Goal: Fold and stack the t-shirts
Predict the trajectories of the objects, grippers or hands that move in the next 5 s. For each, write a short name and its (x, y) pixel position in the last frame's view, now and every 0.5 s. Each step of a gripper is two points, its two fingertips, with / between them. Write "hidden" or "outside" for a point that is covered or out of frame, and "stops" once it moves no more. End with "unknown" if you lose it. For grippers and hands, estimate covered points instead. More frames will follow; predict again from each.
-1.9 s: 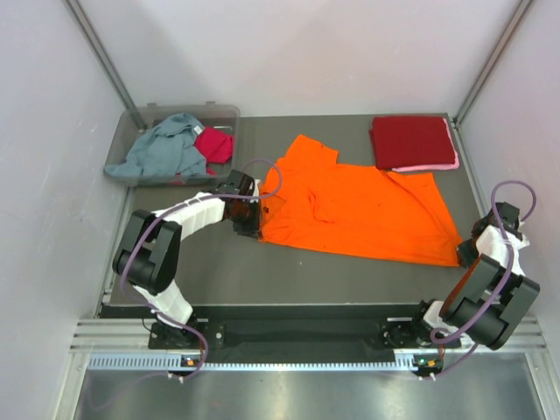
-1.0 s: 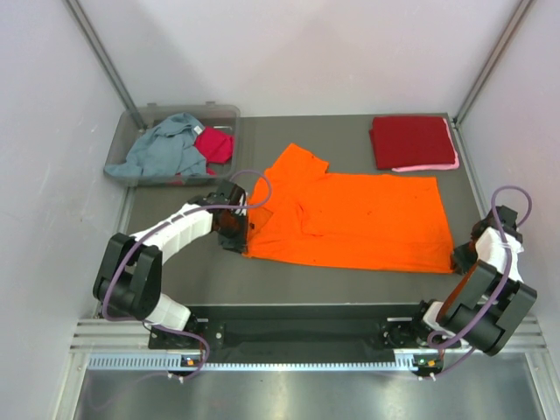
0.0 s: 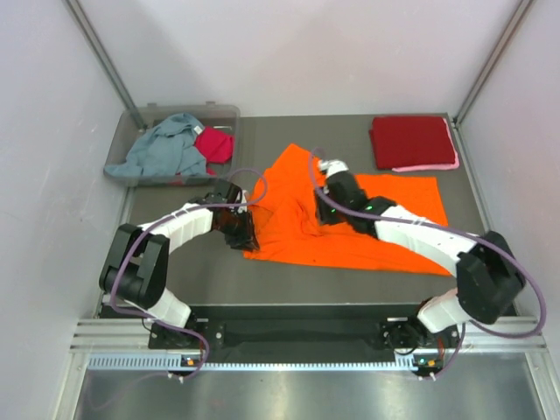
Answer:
robot's right gripper: (318, 214)/(327, 211) (299, 226)/(307, 221) (300, 228)/(306, 224) (308, 221)/(308, 221) (314, 223)/(316, 222) (299, 226)/(309, 221) (303, 230)/(309, 227) (314, 224)/(314, 224) (323, 218)/(323, 218) (334, 217)/(340, 216) (329, 220)/(332, 220)

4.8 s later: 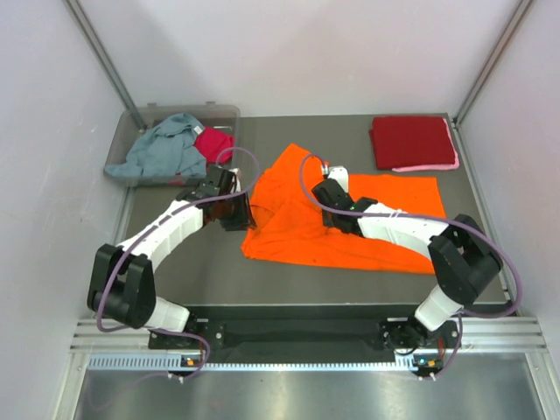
orange t-shirt: (345, 217) (345, 217) (345, 217) (344, 218) (344, 218) (343, 218) (336, 221) stops
robot's left gripper: (248, 228)/(256, 227) (244, 252)/(253, 250) (241, 255)/(243, 255) (233, 249)/(242, 247) (238, 250)/(249, 248) (241, 255)/(241, 255) (234, 263)/(234, 263) (223, 255)/(234, 253) (245, 170)/(257, 169) (258, 157)/(269, 157) (264, 153)/(274, 153)
robot's right gripper: (331, 215)/(334, 215) (334, 230)/(337, 231) (351, 242)/(354, 242) (353, 243)/(356, 243) (354, 228)/(358, 229) (367, 219)/(371, 220) (391, 203)/(396, 205) (407, 192)/(415, 197) (426, 175)/(436, 181) (429, 184)/(439, 190) (422, 182)/(431, 186)

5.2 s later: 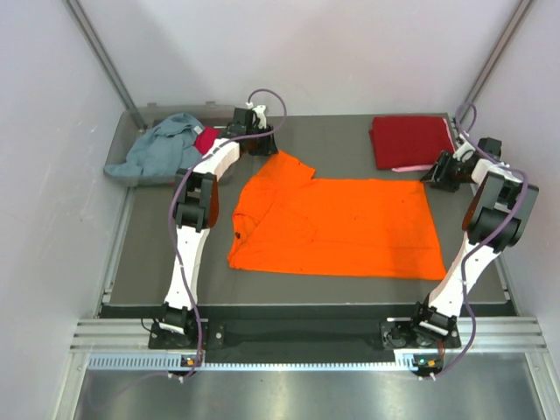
orange t-shirt: (333, 222) (333, 222) (333, 222) (333, 222) (334, 222) (334, 224) (335, 225) (336, 226) (336, 229) (337, 236) (336, 240)
robot's left gripper: (268, 153)/(277, 153) (276, 153)/(278, 153) (279, 154)/(279, 154) (279, 154)/(279, 154) (277, 152)/(277, 152) (273, 152)/(273, 152) (268, 163)/(268, 163) (263, 165)/(263, 165) (257, 180)/(257, 180) (250, 204)/(250, 204) (246, 222)/(246, 222)
robot's right gripper: (420, 181)/(429, 186) (419, 180)/(425, 182) (418, 180)/(422, 182) (419, 181)/(422, 182) (420, 182)/(420, 182) (420, 185)/(420, 185) (421, 184)/(421, 184) (426, 181)/(426, 181) (431, 186)/(431, 186) (435, 200)/(435, 200) (434, 221)/(434, 221)

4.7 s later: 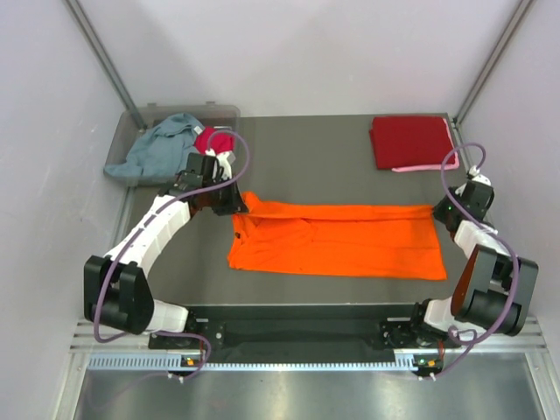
robot's left gripper: (248, 211)/(248, 211) (246, 226)/(246, 226) (246, 238)/(246, 238) (247, 241)/(247, 241) (243, 245)/(243, 245) (242, 247)/(242, 247) (242, 245)/(242, 245) (242, 247)/(242, 247) (240, 232)/(247, 231) (242, 230)/(249, 228) (246, 237)/(247, 236)
robot's right gripper: (434, 209)/(434, 209) (436, 223)/(436, 223) (433, 236)/(433, 236) (440, 242)/(444, 245) (441, 226)/(445, 230) (431, 241)/(434, 244) (436, 239)/(437, 239) (427, 237)/(428, 238) (425, 236)/(427, 237) (365, 213)/(370, 214) (307, 215)/(311, 215)

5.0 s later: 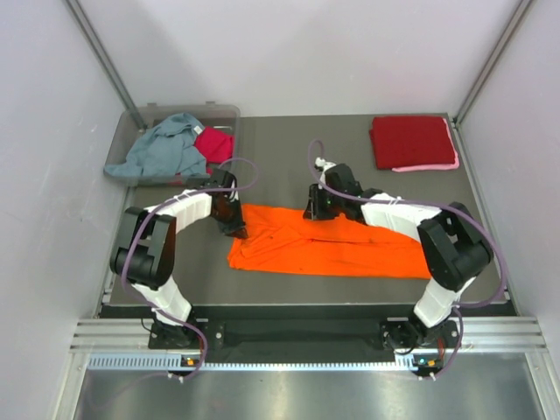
robot's left gripper: (246, 237)/(247, 236) (237, 222)/(242, 220) (235, 216)/(236, 215) (236, 215)/(236, 215) (234, 215)/(234, 215) (233, 215)/(233, 215) (232, 214)/(232, 214) (230, 212)/(230, 212) (230, 211)/(230, 211) (227, 206)/(227, 206) (232, 200)/(233, 199)
robot's right gripper: (304, 216)/(309, 216) (280, 226)/(285, 224) (253, 247)/(260, 240) (239, 256)/(247, 247) (240, 256)/(248, 247) (244, 254)/(249, 249) (249, 254)/(249, 254) (251, 253)/(251, 253) (252, 257)/(252, 257) (249, 261)/(255, 255) (273, 221)/(282, 216)

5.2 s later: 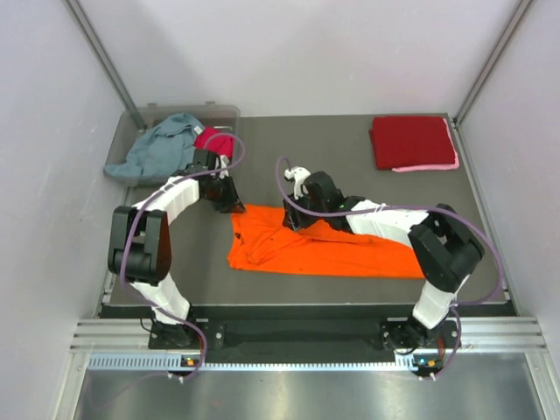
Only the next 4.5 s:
robot's left gripper: (243, 210)/(244, 210) (239, 218)/(239, 218) (237, 216)/(238, 215) (240, 208)/(242, 207) (253, 240)/(254, 240) (255, 258)/(255, 258) (247, 262)/(247, 262) (245, 240)/(248, 239) (227, 218)/(234, 216) (236, 213)/(240, 212)
robot's right gripper: (284, 223)/(292, 218) (287, 233)/(293, 228) (285, 233)/(290, 229) (291, 238)/(293, 236) (293, 236)/(295, 235) (292, 234)/(294, 233) (297, 233)/(297, 233) (297, 229)/(299, 227) (310, 207)/(319, 205) (316, 208)/(325, 205)

